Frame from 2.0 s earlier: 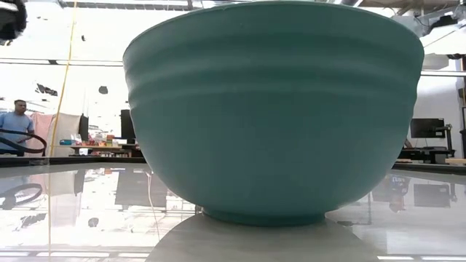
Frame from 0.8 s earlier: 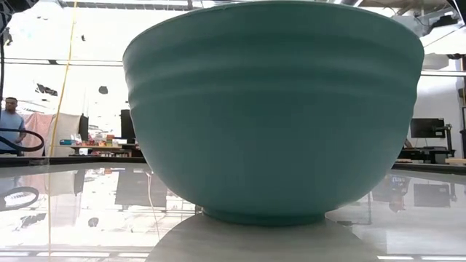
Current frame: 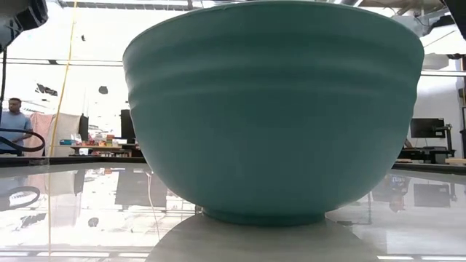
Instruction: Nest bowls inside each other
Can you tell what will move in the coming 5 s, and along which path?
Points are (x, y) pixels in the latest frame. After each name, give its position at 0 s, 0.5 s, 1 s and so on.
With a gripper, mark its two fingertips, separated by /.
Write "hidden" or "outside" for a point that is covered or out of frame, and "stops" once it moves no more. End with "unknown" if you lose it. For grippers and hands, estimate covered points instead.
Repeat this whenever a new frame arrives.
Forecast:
coral red bowl: hidden hidden hidden hidden hidden (99, 8) hidden (9, 1) (8, 1) (3, 4) hidden
robot's right gripper: (234, 17)/(233, 23) (247, 81)/(242, 87) (242, 104)/(234, 109) (242, 154)/(239, 153) (192, 114)/(192, 114) outside outside outside outside outside outside

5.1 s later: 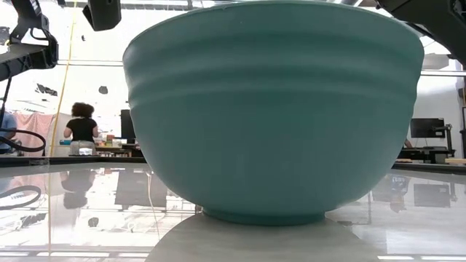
robot's right gripper: outside outside outside outside outside outside outside outside (252, 84)/(243, 93) (310, 70)/(298, 80) (234, 51)/(233, 64)

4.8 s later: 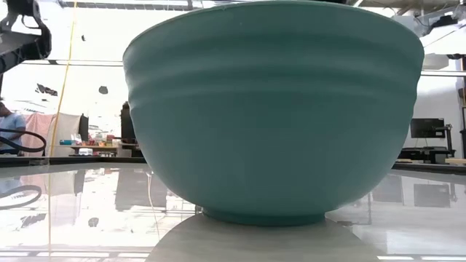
large teal bowl: (273, 109) (273, 109) (273, 109) (267, 98) (214, 65) (130, 11) hidden hidden hidden hidden hidden
robot's left gripper: outside outside outside outside (16, 8)/outside (49, 8)/outside (63, 6)/outside (60, 7)/outside (55, 8)/outside stops
robot's right gripper: (260, 42)/(258, 56) (201, 57)/(202, 70) (198, 67)/(198, 81) (198, 144)/(204, 153) (208, 129)/(209, 130) (132, 26)/(133, 27) outside outside outside outside outside

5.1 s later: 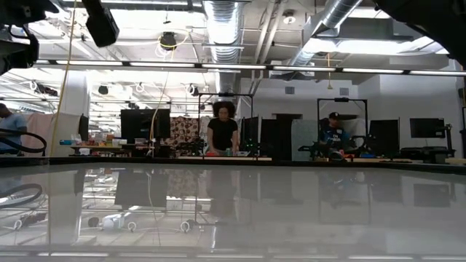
robot's left gripper: (56, 8)/outside (59, 7)/outside (61, 7)/outside (60, 7)/outside (60, 7)/outside (55, 8)/outside (55, 8)/outside outside stops

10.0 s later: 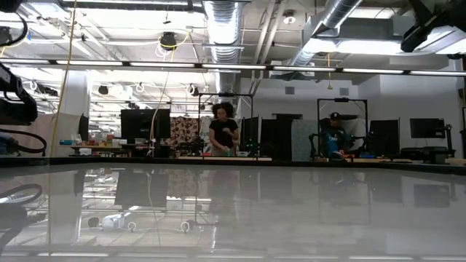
robot's left gripper: outside outside outside (62, 9)/outside (95, 46)/(77, 32) (100, 55)/(84, 41) (103, 60)/(89, 47) (107, 64)/(94, 52) stops
robot's right gripper: outside outside outside/(370, 7) outside/(367, 18) (372, 35)/(360, 46) (360, 61)/(350, 70) stops

